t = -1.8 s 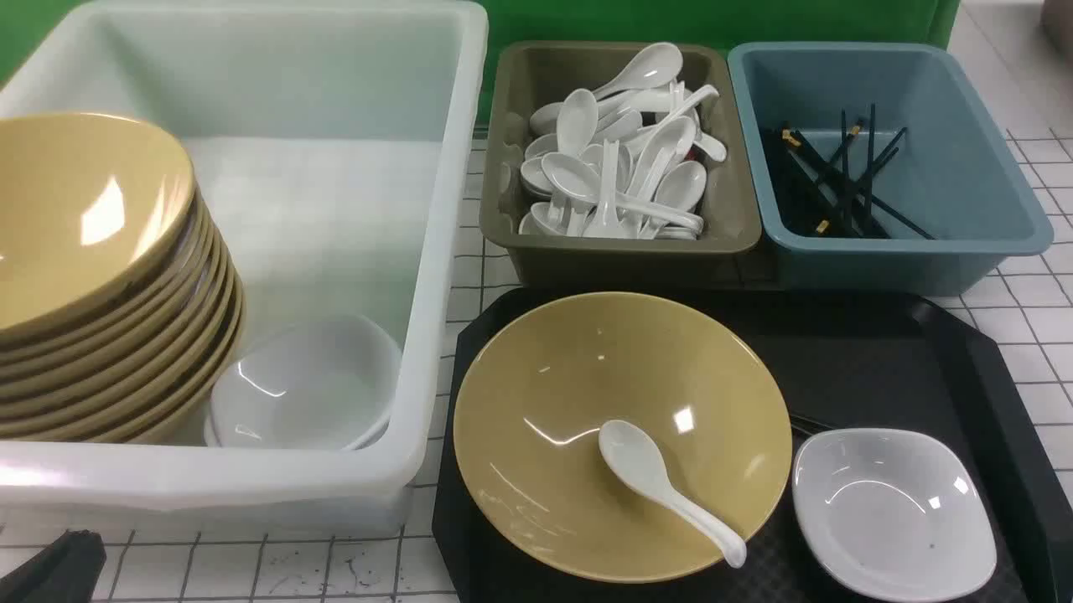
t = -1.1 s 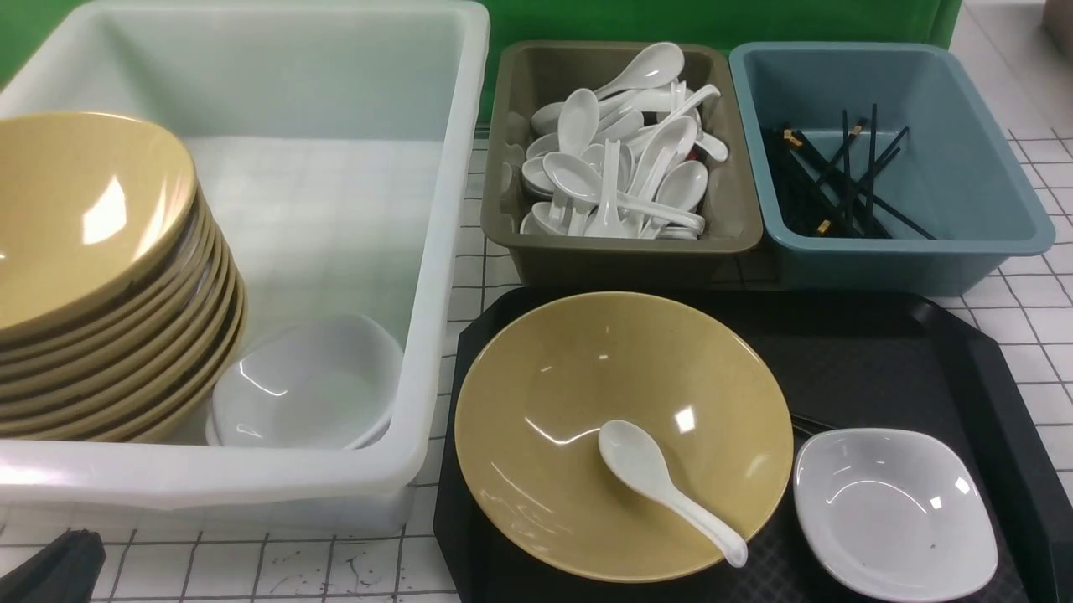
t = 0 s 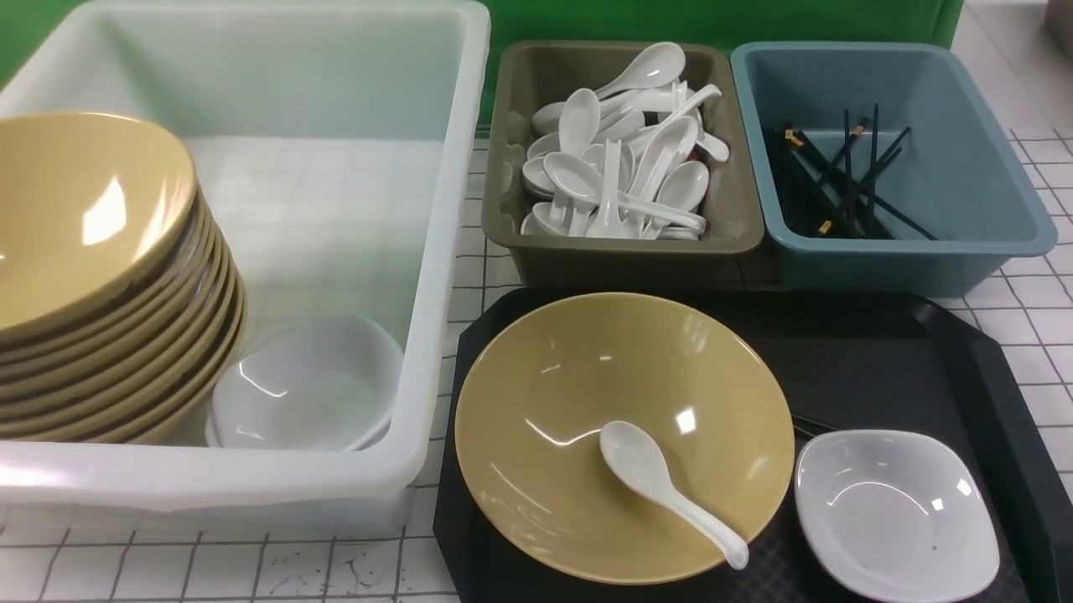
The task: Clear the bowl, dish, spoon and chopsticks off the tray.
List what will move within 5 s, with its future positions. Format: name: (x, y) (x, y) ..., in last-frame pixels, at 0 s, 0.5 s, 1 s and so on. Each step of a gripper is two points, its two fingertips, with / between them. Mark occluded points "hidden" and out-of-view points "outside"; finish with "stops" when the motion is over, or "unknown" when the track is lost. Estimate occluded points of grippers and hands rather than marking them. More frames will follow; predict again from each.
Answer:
white soup spoon: (667, 487) (667, 487) (667, 487) (667, 487) (698, 475) (705, 468) (713, 461) (728, 416) (713, 199) (660, 129) (612, 203)
large tan bowl: (624, 435) (624, 435) (624, 435) (624, 435) (624, 435) (624, 435) (624, 435) (624, 435) (624, 435) (624, 435) (583, 412)
robot's left gripper: outside (116, 99)/(117, 98) (584, 357)/(586, 358) (620, 425)/(674, 466) (614, 474)/(636, 491) (654, 394)/(657, 396) (591, 423)/(660, 464) (620, 439)/(626, 444) (640, 224)/(642, 225) (547, 176)/(587, 193) (565, 269)/(617, 315)
robot's right gripper: outside outside outside (1045, 514)/(1050, 511) (1038, 516)/(1043, 514) (1038, 514)/(1043, 512) (1034, 513)/(1040, 510) (1033, 513)/(1040, 510) (1033, 511)/(1040, 508) (1031, 512)/(1037, 508) (1025, 507)/(1032, 503)

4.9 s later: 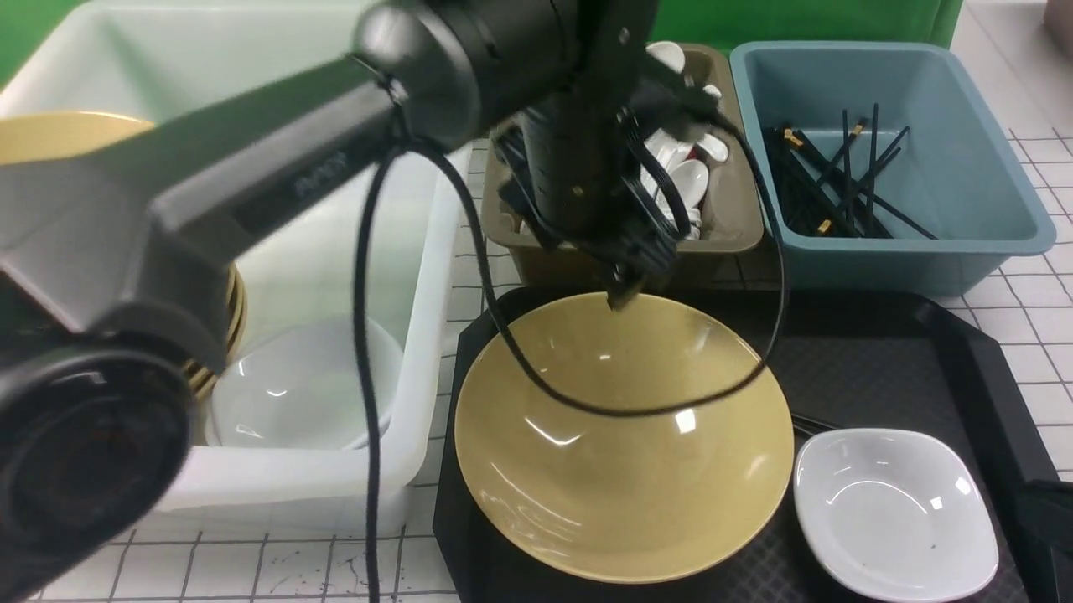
large tan bowl: (624, 435) (419, 316) (214, 196) (48, 110) (38, 157) (33, 196) (40, 201) stops
small white dish: (895, 513) (898, 514) (901, 515) (904, 516) (904, 516) (904, 516) (871, 486) (624, 385) (299, 341) (300, 357) (302, 374)
robot's left gripper: (561, 246)/(615, 293) (587, 329)/(599, 344) (495, 26)/(497, 27) outside outside outside outside outside outside outside (78, 432)/(78, 432)
robot's right gripper: (1025, 507)/(1032, 503) (1025, 507)/(1031, 503) (1024, 507)/(1031, 503) (1024, 508)/(1031, 504) (1008, 530)/(1032, 523) (997, 551)/outside (920, 541)/(957, 543) (708, 251)/(717, 248) (360, 296)/(371, 290) (420, 295)/(470, 246) (823, 435)/(859, 392)

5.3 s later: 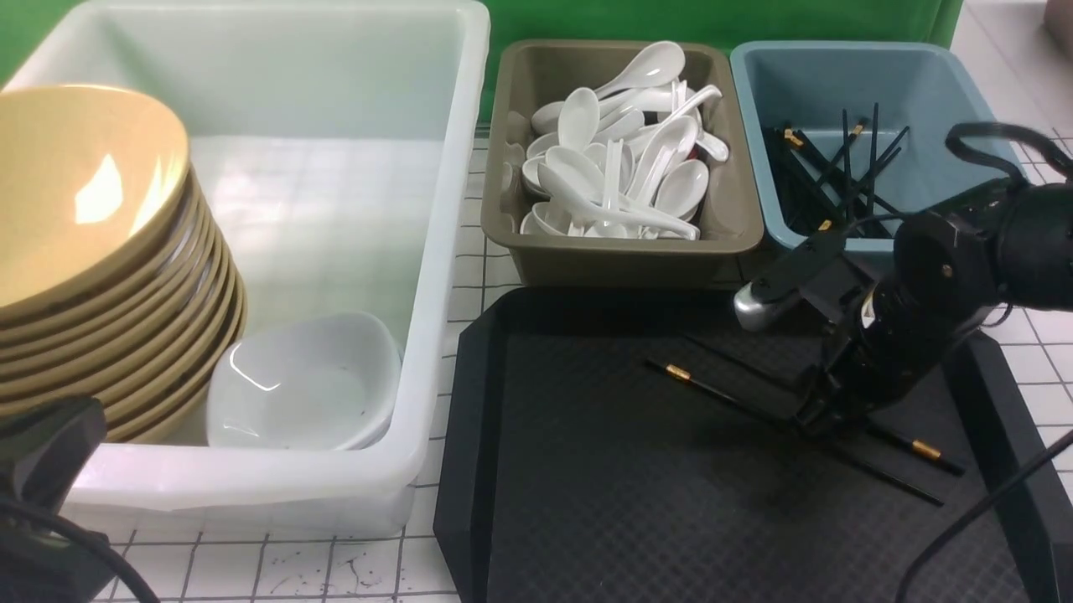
black chopstick with gold band: (825, 404) (821, 432) (868, 179) (837, 181) (845, 184) stops
black chopstick with gold band: (793, 430) (751, 464) (735, 471) (733, 471) (733, 471) (758, 466) (803, 142) (843, 188) (827, 181) stops
robot's right gripper: (810, 429)/(847, 397) (803, 431)/(810, 426) (847, 143)/(856, 138) (830, 149)/(852, 147) (727, 389)/(765, 373) (718, 429)/(732, 422) (781, 104)/(790, 99) (828, 116)/(848, 114) outside outside outside

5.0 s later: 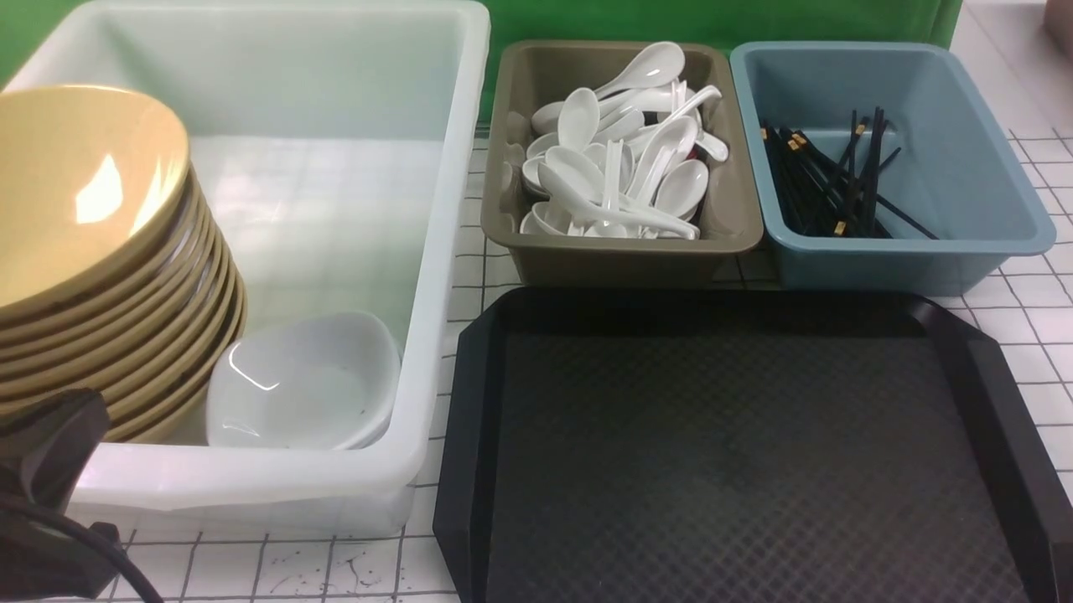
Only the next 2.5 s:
robot's left gripper: (91, 407)/(91, 407) (94, 411)/(94, 411) (105, 427)/(105, 427) (40, 475)/(41, 475) (77, 548)/(77, 548) (78, 547)/(78, 547)

